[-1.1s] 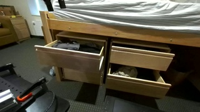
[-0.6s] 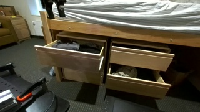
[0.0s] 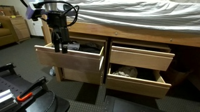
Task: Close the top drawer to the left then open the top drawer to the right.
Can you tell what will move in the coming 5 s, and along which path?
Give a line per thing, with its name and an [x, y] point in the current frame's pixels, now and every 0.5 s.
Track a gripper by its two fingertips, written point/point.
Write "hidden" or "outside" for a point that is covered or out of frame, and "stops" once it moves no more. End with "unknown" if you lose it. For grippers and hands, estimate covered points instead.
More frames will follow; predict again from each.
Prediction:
wooden drawer with dark clothes: [72, 55] [72, 55] [72, 55] [72, 55] [72, 55] [74, 54] [77, 51] [79, 49] stops
gripper: [65, 53]/[58, 52] [61, 59]/[58, 54] [66, 66]/[65, 60] [74, 64]/[75, 56] [80, 65]/[81, 58] [80, 63]/[80, 55] [75, 57]/[74, 50] [76, 57]/[75, 50] [77, 49]/[77, 42] [75, 46]/[75, 39] [84, 46]/[86, 40]

